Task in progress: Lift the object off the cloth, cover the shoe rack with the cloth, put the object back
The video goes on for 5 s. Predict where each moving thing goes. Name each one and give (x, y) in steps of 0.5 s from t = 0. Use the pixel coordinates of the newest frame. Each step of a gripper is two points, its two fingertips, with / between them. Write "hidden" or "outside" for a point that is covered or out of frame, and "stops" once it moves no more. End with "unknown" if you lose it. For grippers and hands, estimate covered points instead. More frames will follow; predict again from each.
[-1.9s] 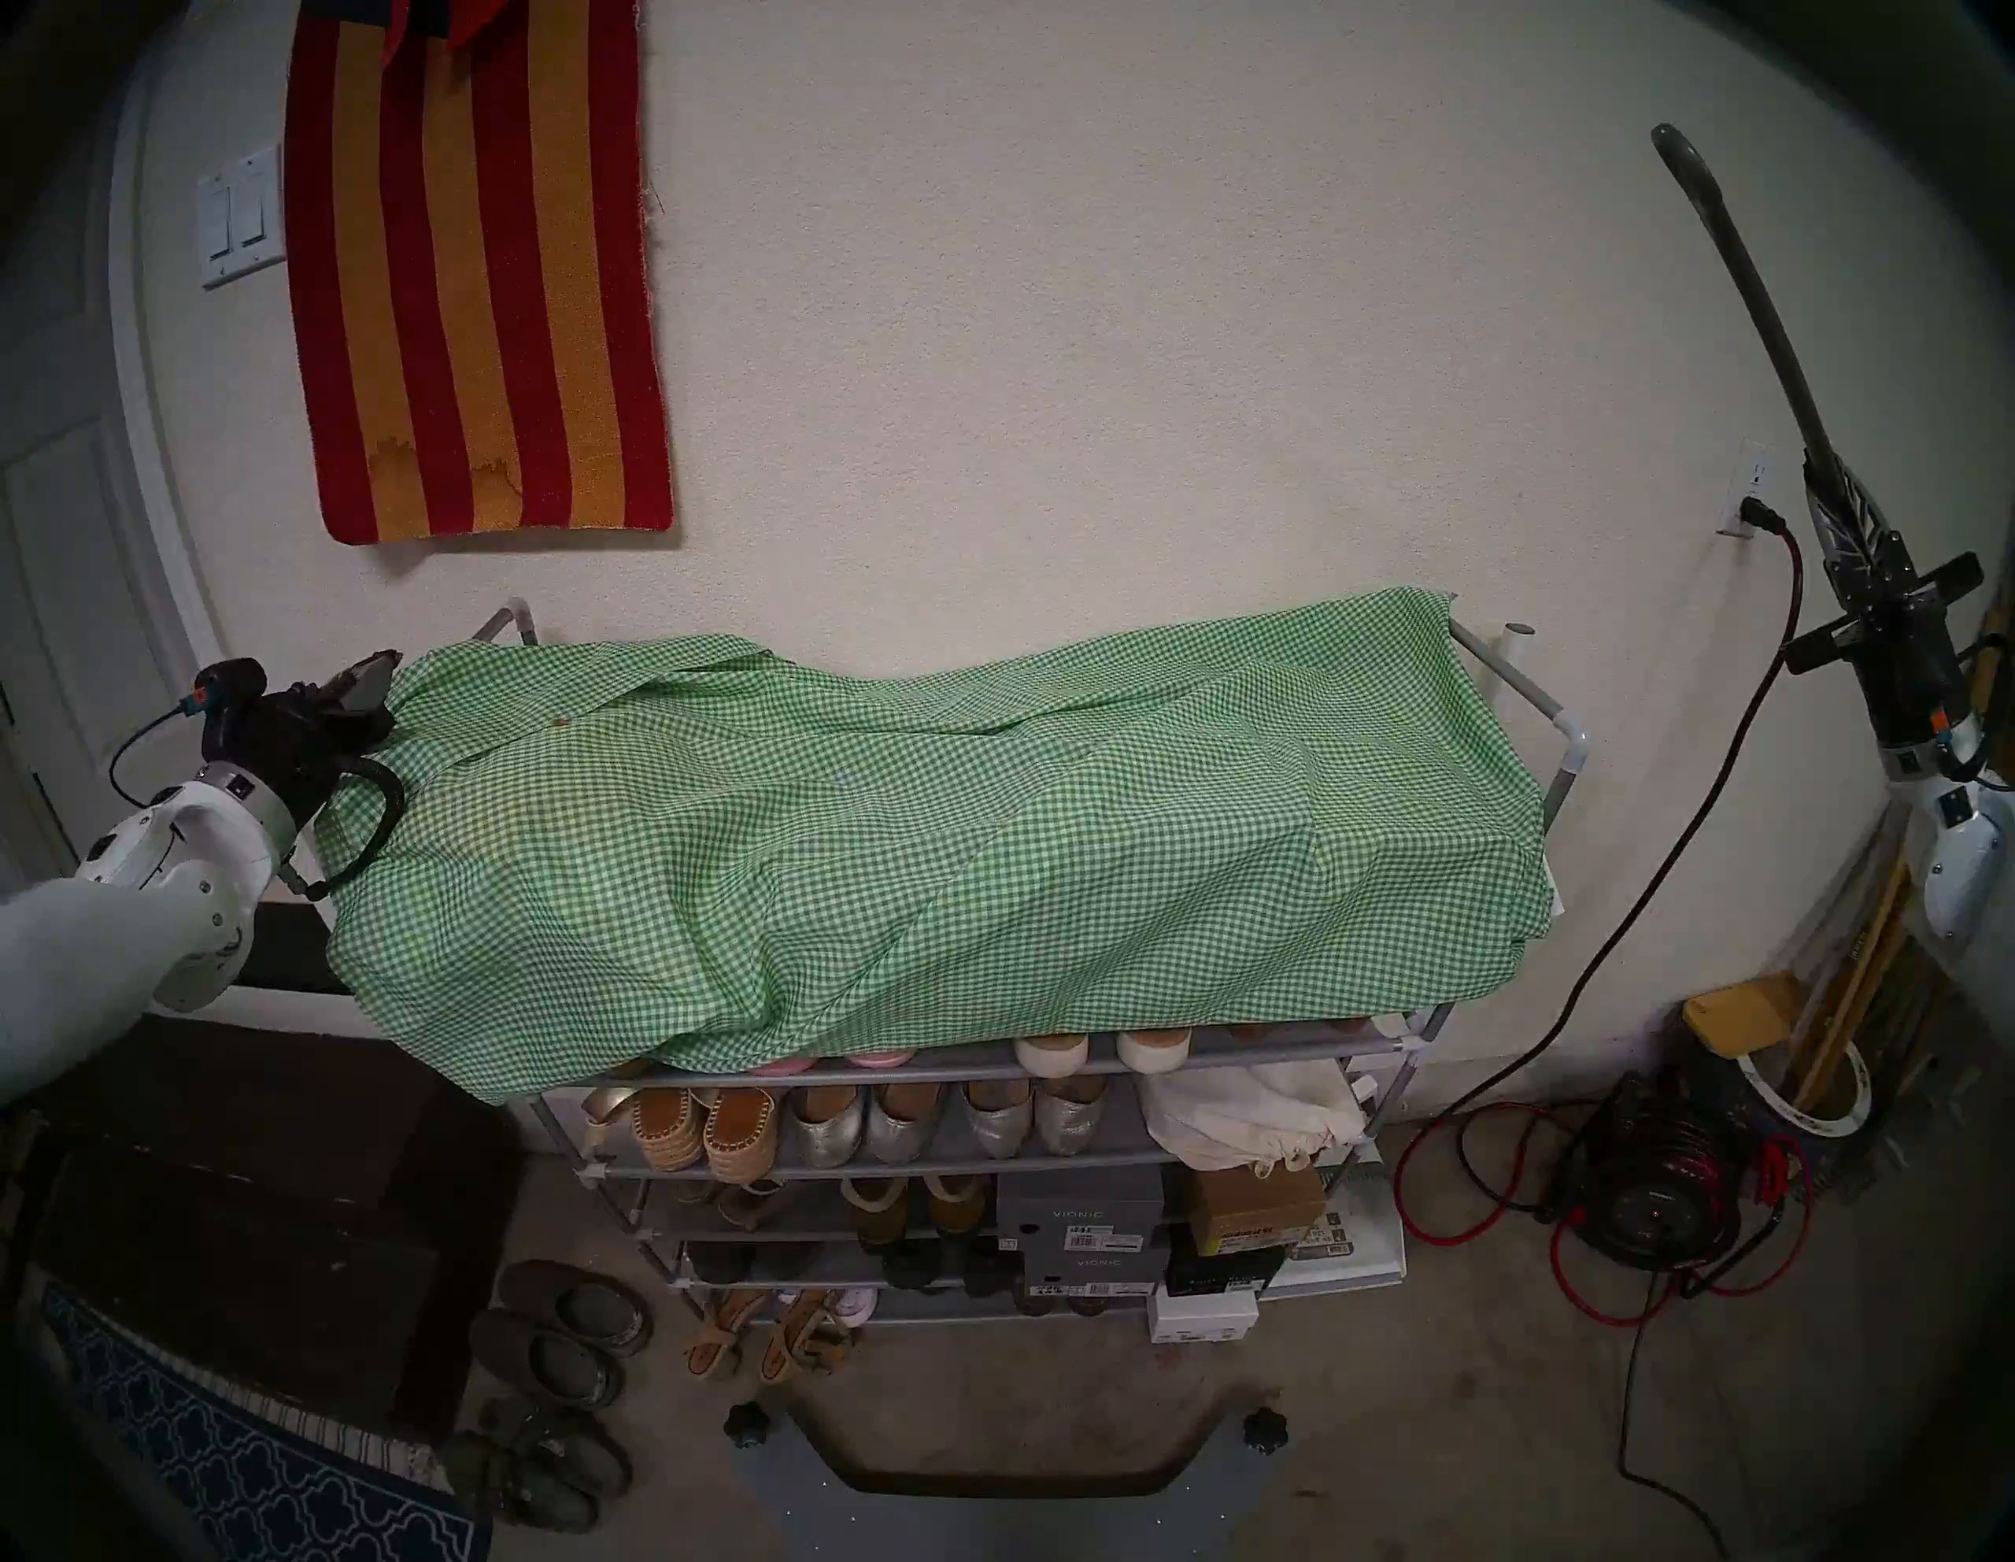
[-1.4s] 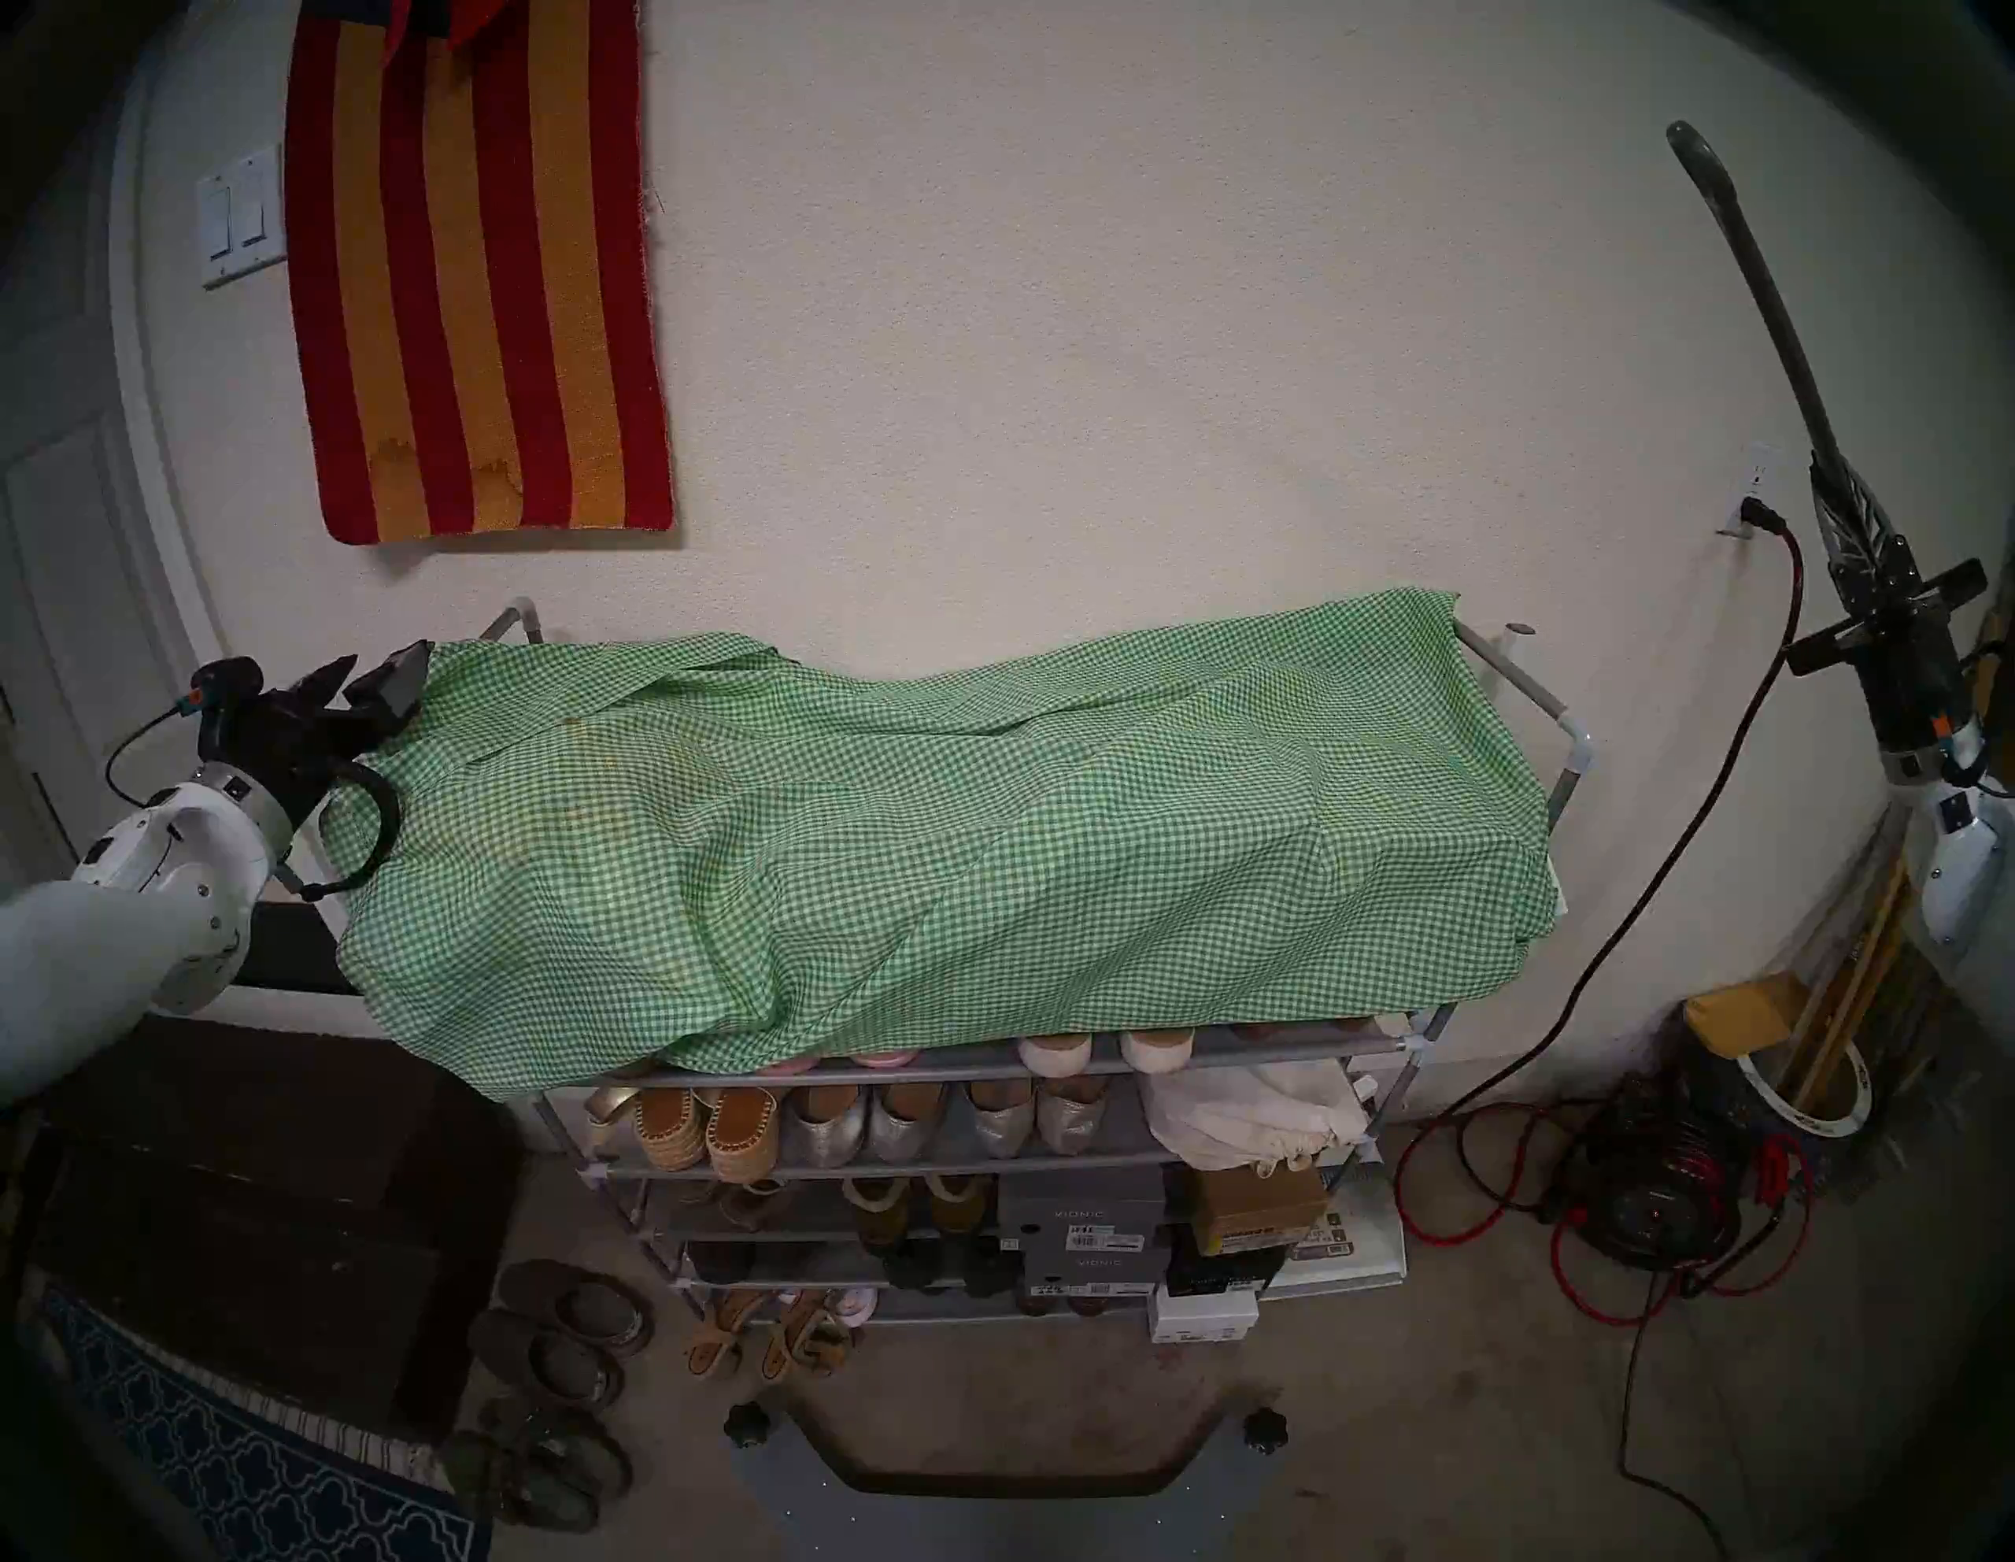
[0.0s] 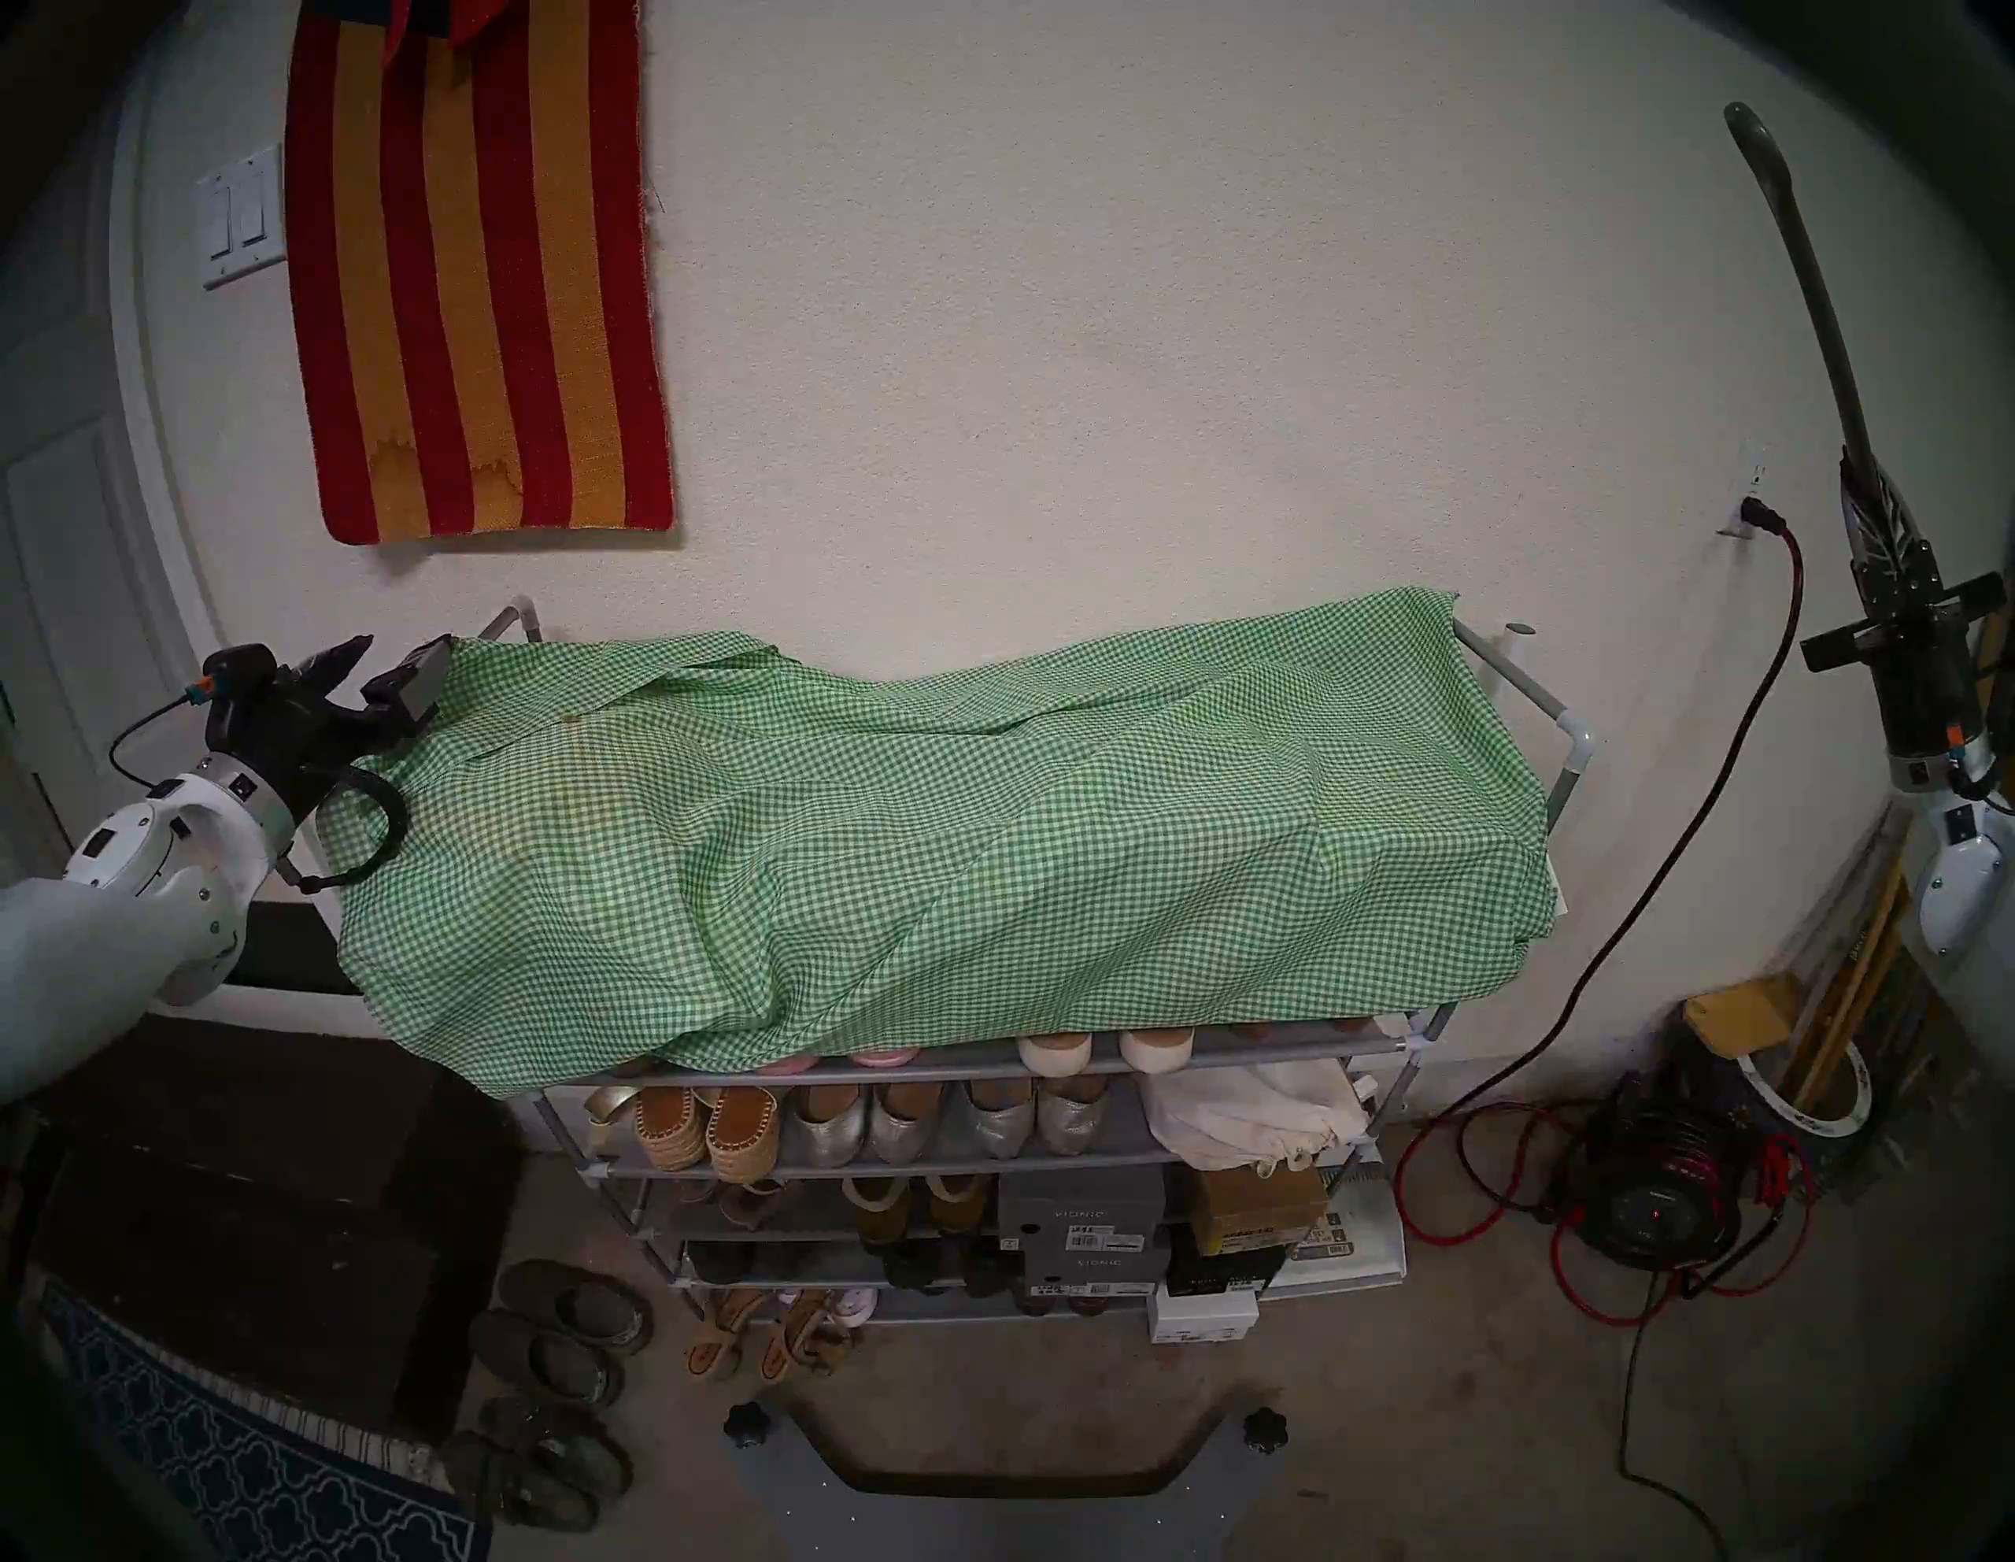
long metal wrench: (1820, 309) (1835, 309) (1854, 312) (1866, 317) (1878, 322) (1887, 326) (1895, 328) stops
robot's left gripper: (365, 642)/(441, 640) (368, 646)/(446, 643) (376, 644)/(458, 651) (432, 655)/(435, 656) (492, 647)/(495, 648) (639, 682)/(641, 684) (693, 676)/(696, 678) (721, 835)/(724, 838) (726, 744)/(729, 746) (717, 744)/(720, 747) (688, 762)/(691, 765)
robot's right gripper: (1822, 473)/(1821, 473) outside/(1824, 477) outside stops

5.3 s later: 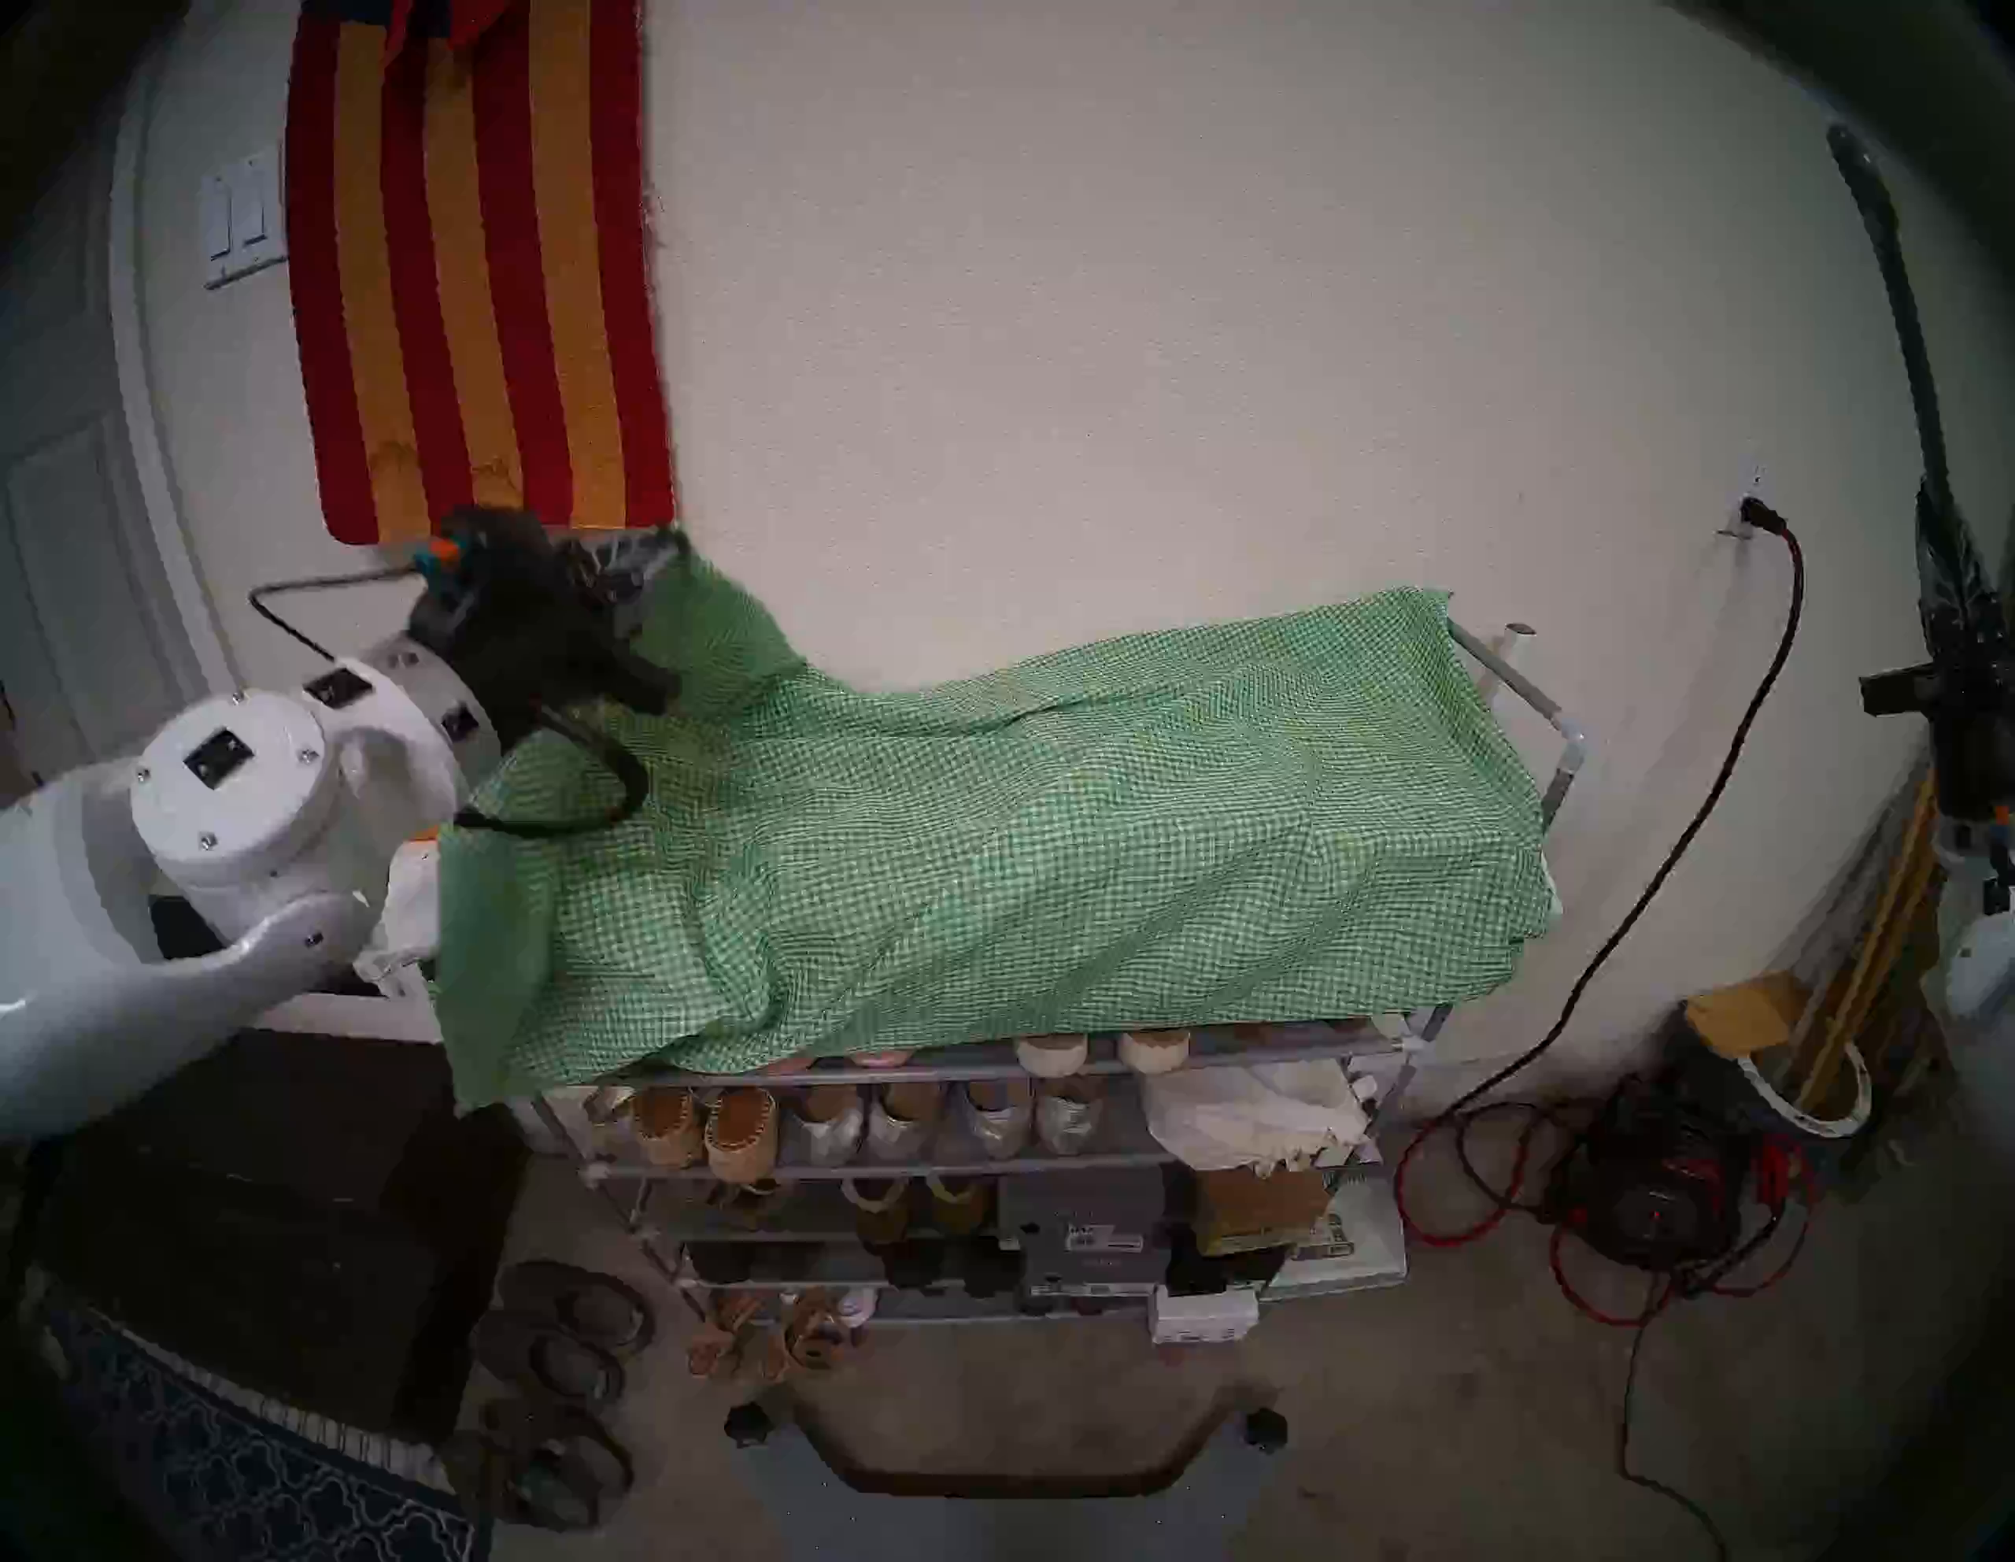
green checkered cloth: (976, 844) (938, 797) (1007, 844) (1007, 869) (1001, 879) (994, 888) (991, 916) (989, 957) (983, 973) (973, 989) (926, 1030)
robot's left gripper: (674, 545)/(678, 547) (671, 270)/(676, 271) (769, 569)/(773, 570) (801, 818)/(805, 819) (814, 859)/(817, 861) (846, 1098)/(850, 1101) (673, 1323)/(676, 1325) (620, 1381)/(622, 1385) (605, 1426)/(607, 1429) (572, 1445)/(574, 1448) (530, 1469)/(532, 1472)

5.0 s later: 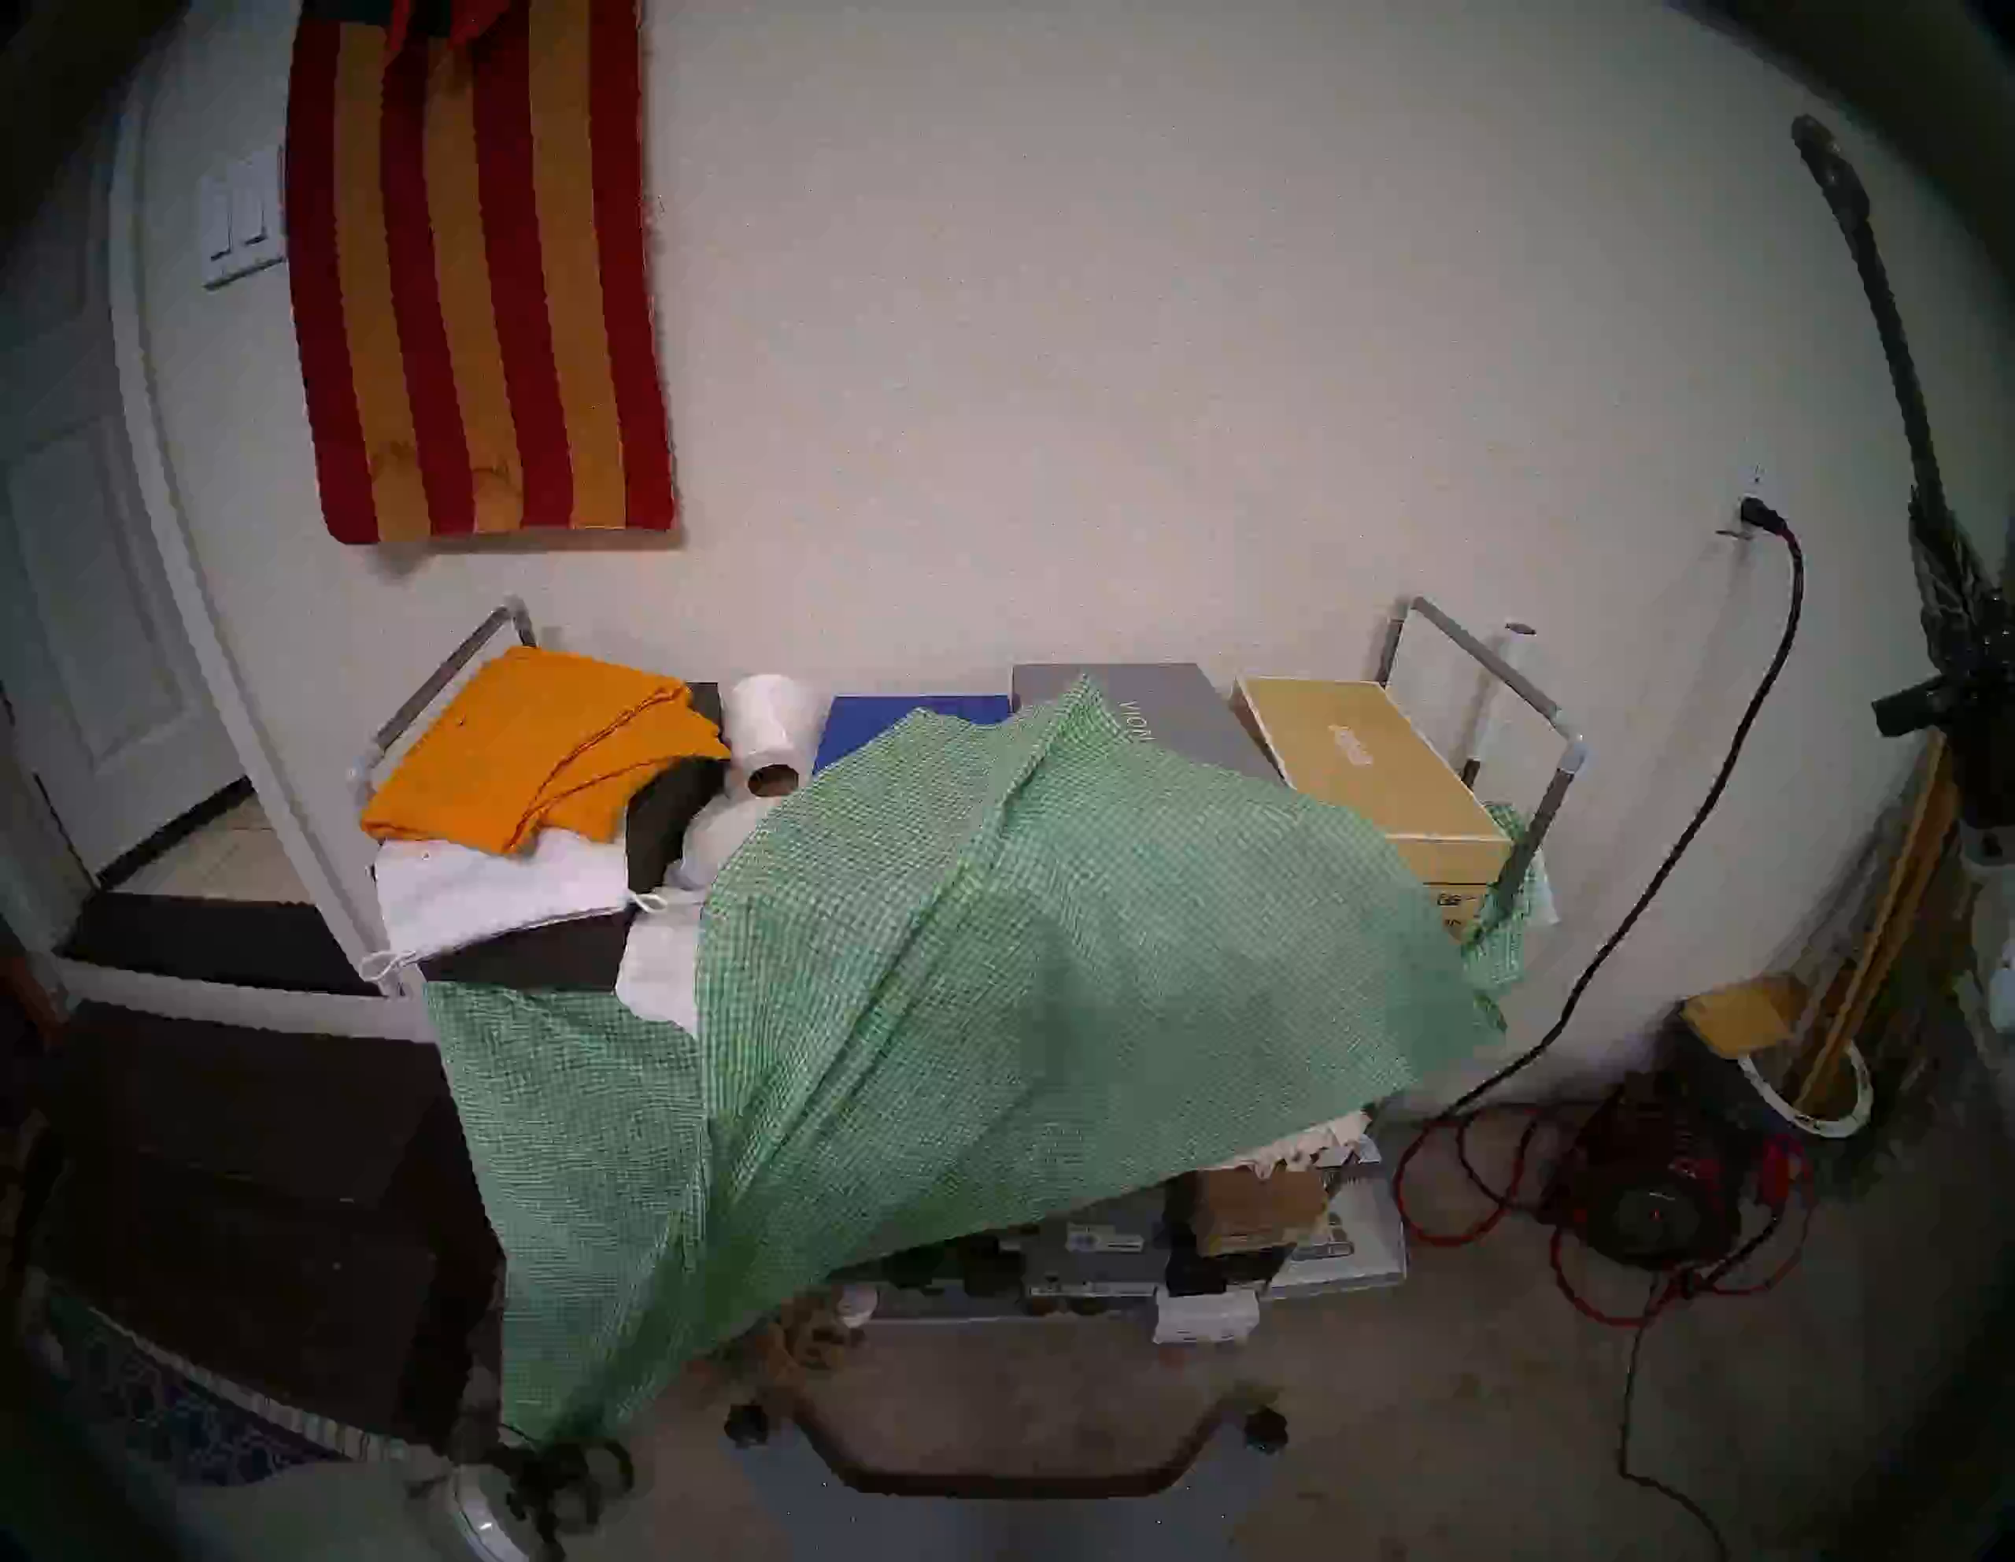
green checkered cloth: (926, 1030) (888, 1096) (888, 1187) (888, 1159) (998, 1197) (986, 1193) stops
robot's left gripper: (530, 1469)/(532, 1472) (503, 1494)/(504, 1496) (507, 1513)/(508, 1515) (561, 1418)/(617, 1474) (556, 1236)/(625, 1269) (462, 1105)/(538, 1124) (459, 1102)/(536, 1118) (407, 1173)/(483, 1187) (412, 1230)/(487, 1248) (377, 1186)/(455, 1203) (367, 1171)/(450, 1182)

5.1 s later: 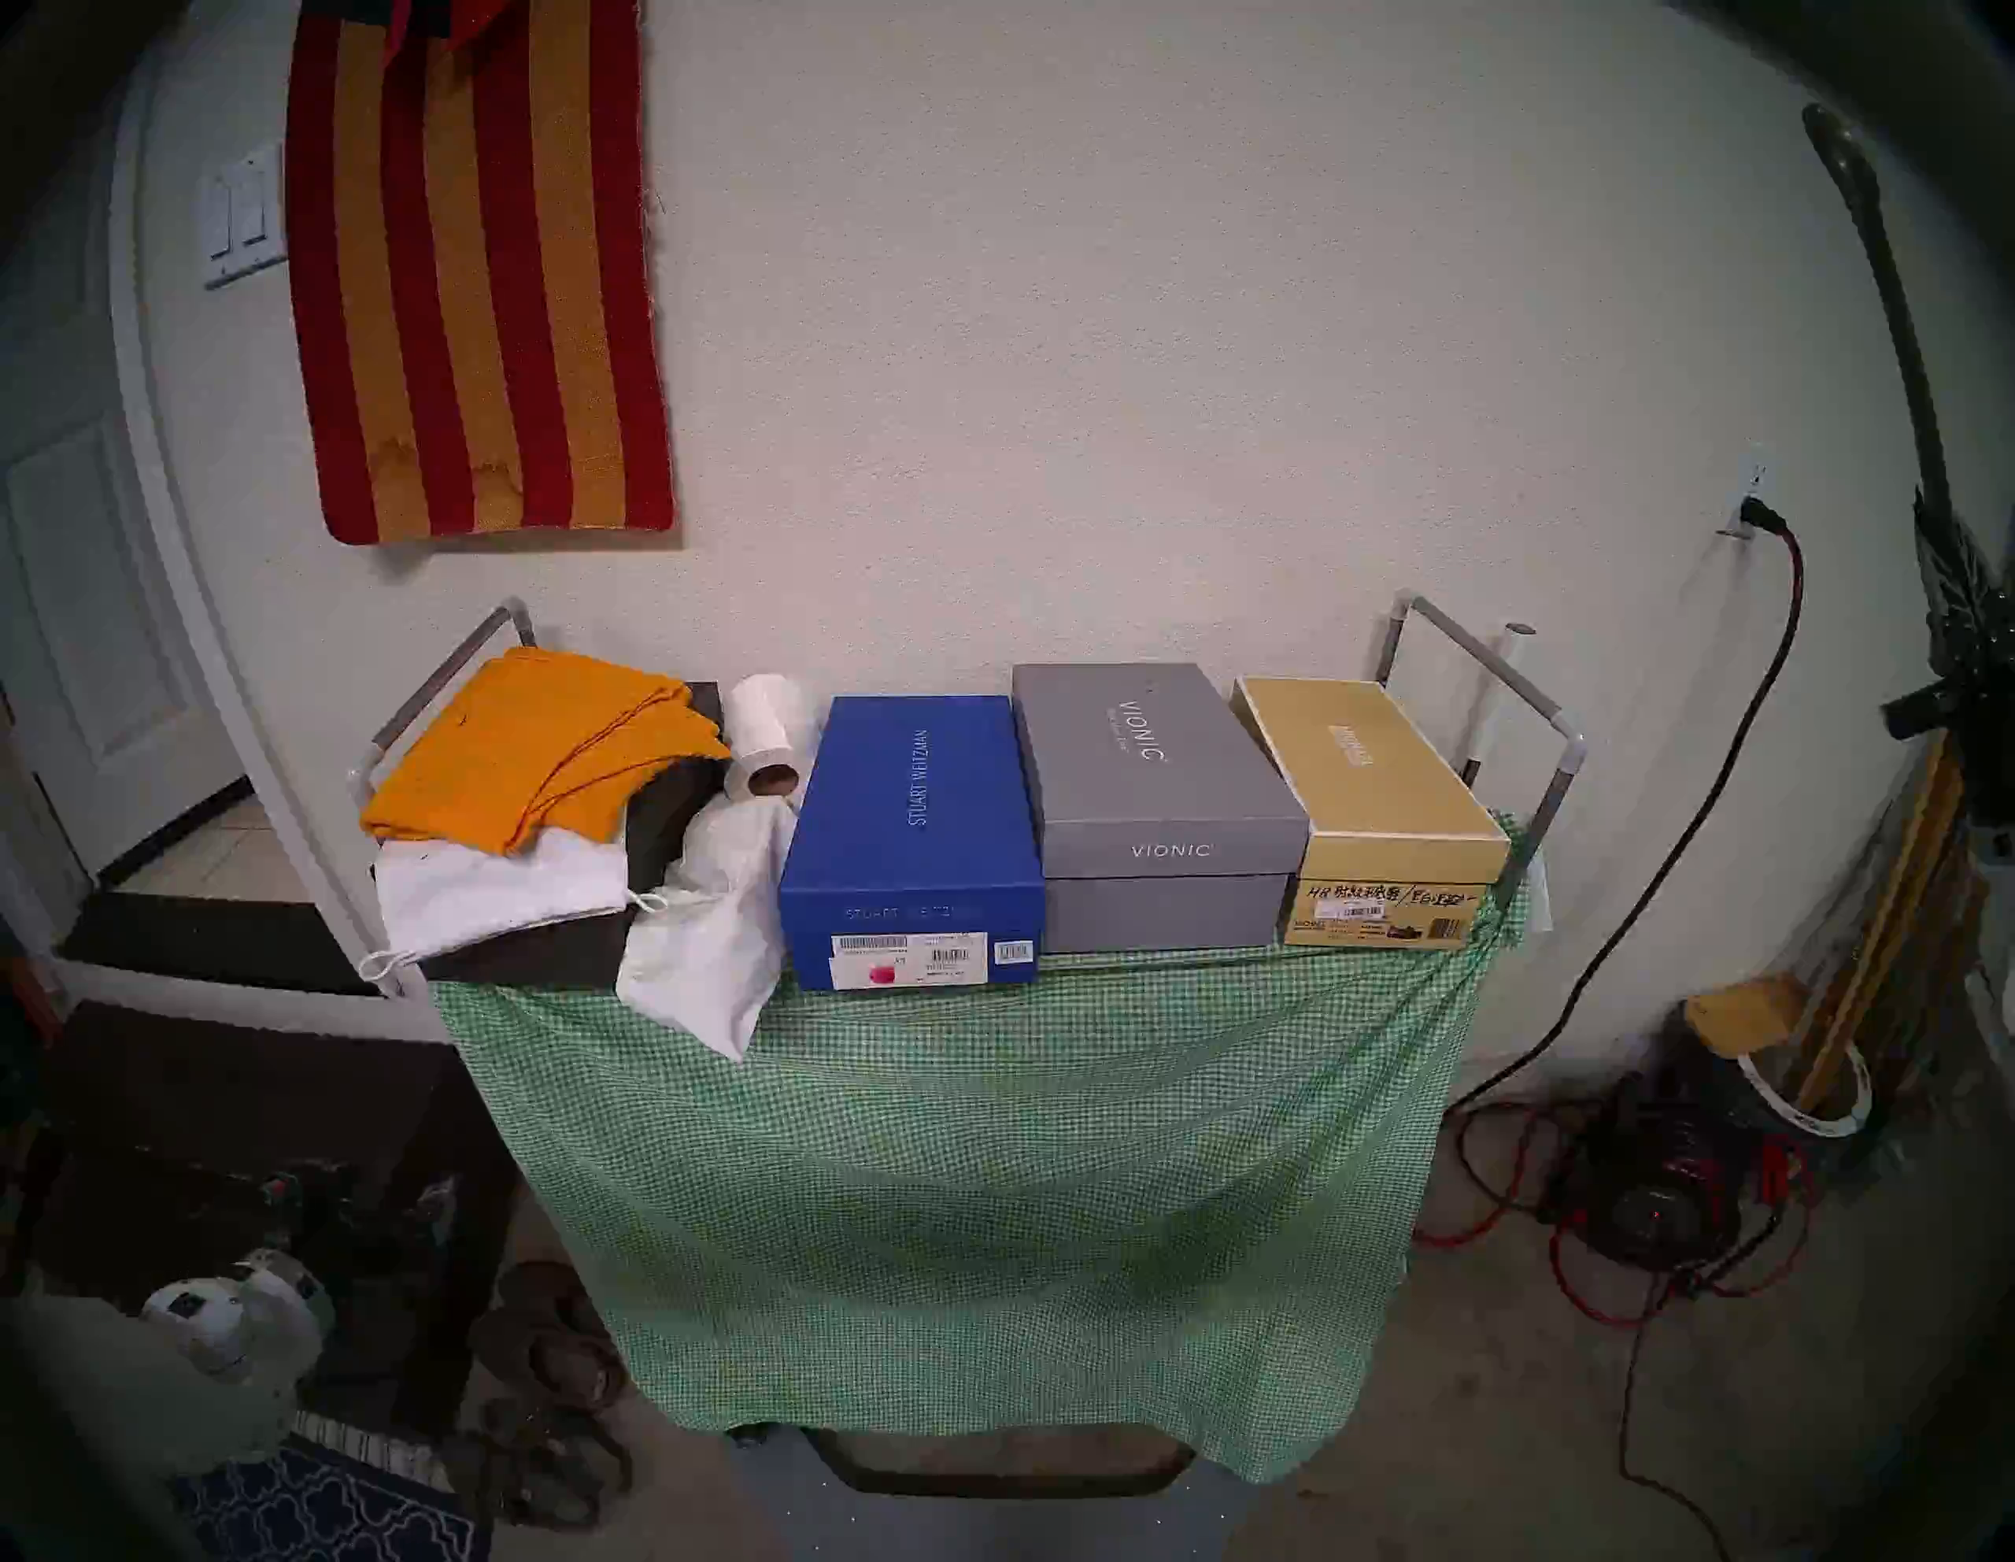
long metal wrench: (1902, 324) (1712, 378) (1562, 442) (1524, 375) (1439, 433) (1284, 589) (1243, 623) (1250, 614) (1256, 594) (1263, 573) (1294, 545)
robot's left gripper: (362, 1170)/(445, 1179) (330, 1174)/(417, 1175) (299, 1170)/(386, 1167) (271, 1165)/(359, 1161) (251, 1151)/(341, 1147) (242, 1150)/(332, 1147) (239, 1156)/(328, 1154) stops
robot's right gripper: outside (1773, 526)/(1765, 533) (1666, 563)/(1657, 573) (1654, 495)/(1644, 507) (1595, 528)/(1586, 539) (1445, 614)/(1438, 625) (1415, 646)/(1410, 656) (1416, 636)/(1411, 645) (1415, 624)/(1410, 634) (1424, 615)/(1419, 624) (1443, 586)/(1439, 595)

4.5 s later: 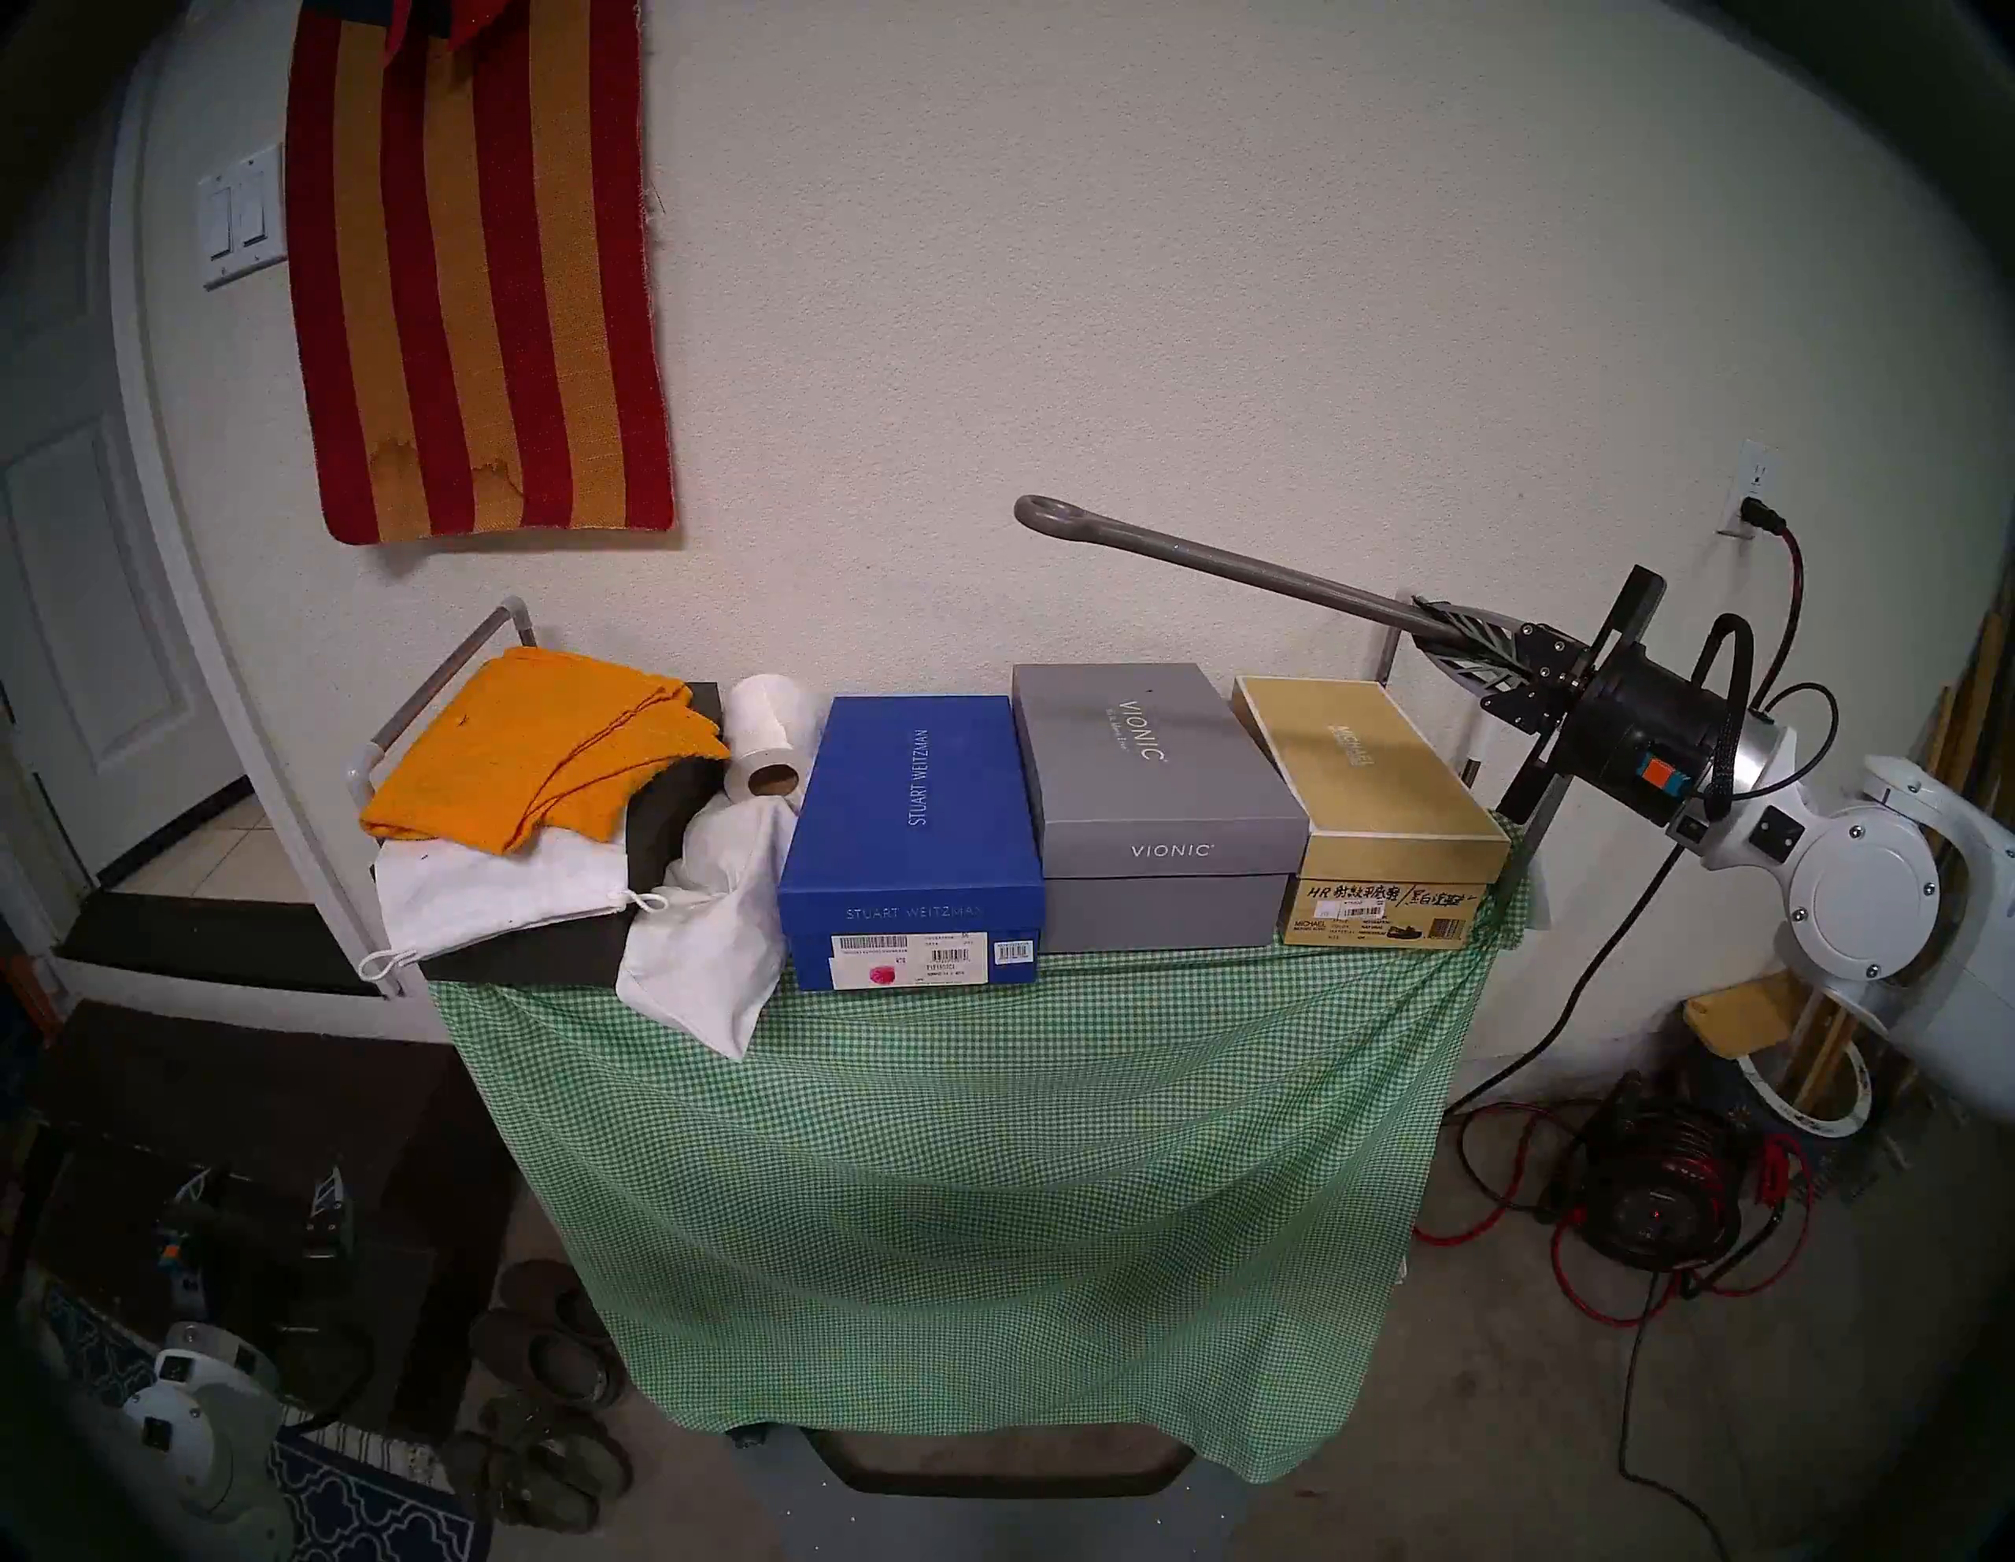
long metal wrench: (1263, 573) (1294, 545) (1212, 605) (1176, 630) (1170, 634) (1161, 650) (1143, 680) (1125, 709) stops
robot's right gripper: (1424, 615)/(1419, 624) (1443, 586)/(1439, 595) (1379, 639)/(1375, 648) (1350, 659)/(1346, 669) (1346, 660)/(1342, 670) (1342, 669)/(1339, 679) (1319, 690)/(1317, 700) (1301, 706)/(1299, 716) stops

